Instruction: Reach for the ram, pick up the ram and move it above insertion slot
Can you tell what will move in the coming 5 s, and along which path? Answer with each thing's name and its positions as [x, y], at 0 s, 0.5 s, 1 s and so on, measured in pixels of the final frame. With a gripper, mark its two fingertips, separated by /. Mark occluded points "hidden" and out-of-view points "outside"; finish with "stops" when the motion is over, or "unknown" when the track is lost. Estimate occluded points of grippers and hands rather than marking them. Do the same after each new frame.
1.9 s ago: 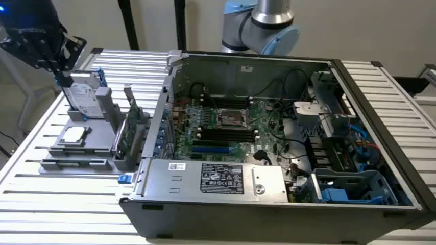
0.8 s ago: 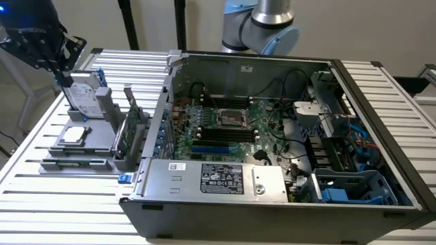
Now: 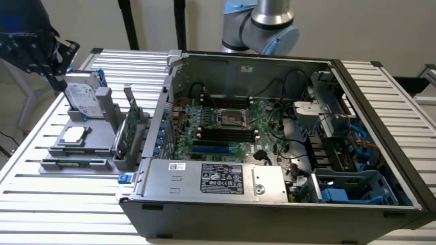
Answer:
gripper: [65, 87]/[65, 87] [59, 93]/[59, 93] [54, 97]/[53, 97] [53, 97]/[52, 97] [52, 98]/[52, 98] [50, 100]/[50, 100] stops

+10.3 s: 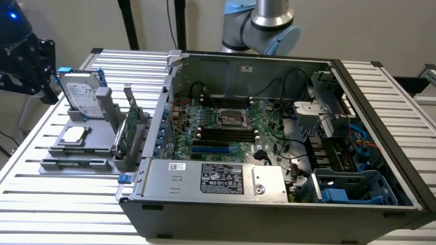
gripper: [53, 102]/[53, 103] [54, 103]/[53, 103] [54, 103]/[54, 103] [53, 104]/[53, 104] [53, 104]/[52, 105] [54, 99]/[48, 110] [53, 98]/[44, 114] [55, 103]/[46, 118] [56, 107]/[48, 122] [58, 111]/[50, 127] [60, 115]/[52, 131]

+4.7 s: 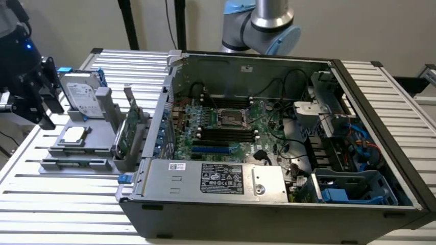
gripper: [59, 112]/[51, 128] [60, 117]/[53, 132] [61, 122]/[54, 138] [62, 127]/[55, 143] [63, 131]/[56, 147] [65, 134]/[58, 150] [67, 137]/[61, 153] [69, 139]/[63, 155] [71, 142]/[65, 158] [73, 145]/[67, 160] [75, 147]/[70, 163]

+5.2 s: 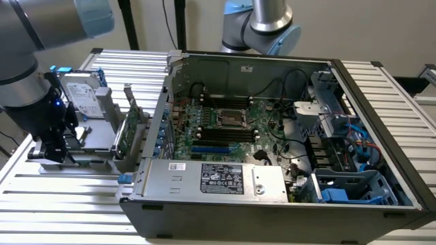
green RAM module: [76, 164] [76, 164] [76, 164] [76, 164] [76, 164] [76, 164] [76, 164] [76, 164] [76, 164] [73, 160] [70, 156]
gripper: [76, 148]/[70, 164] [78, 151]/[72, 166] [80, 153]/[73, 168] [81, 155]/[75, 170] [82, 156]/[76, 172] [82, 158]/[77, 171] [80, 162]/[78, 169] [80, 163]/[78, 167] [79, 164]/[79, 166] [79, 164]/[79, 165] [77, 161]/[77, 162]

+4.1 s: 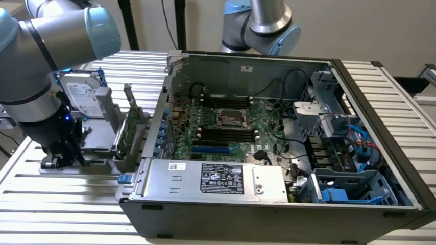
green RAM module: [76, 164] [72, 159] [69, 155] [66, 150] [63, 146] [65, 138] [66, 131] [68, 123] [70, 116] [73, 110] [78, 106]
gripper: [79, 164]/[79, 166] [79, 164]/[78, 165] [76, 160]/[76, 161] [73, 154]/[72, 156] [69, 148]/[68, 149] [70, 141]/[70, 143] [73, 134]/[72, 135] [75, 125]/[75, 127] [78, 117]/[77, 119] [82, 112]/[82, 113] [88, 107]/[87, 109]

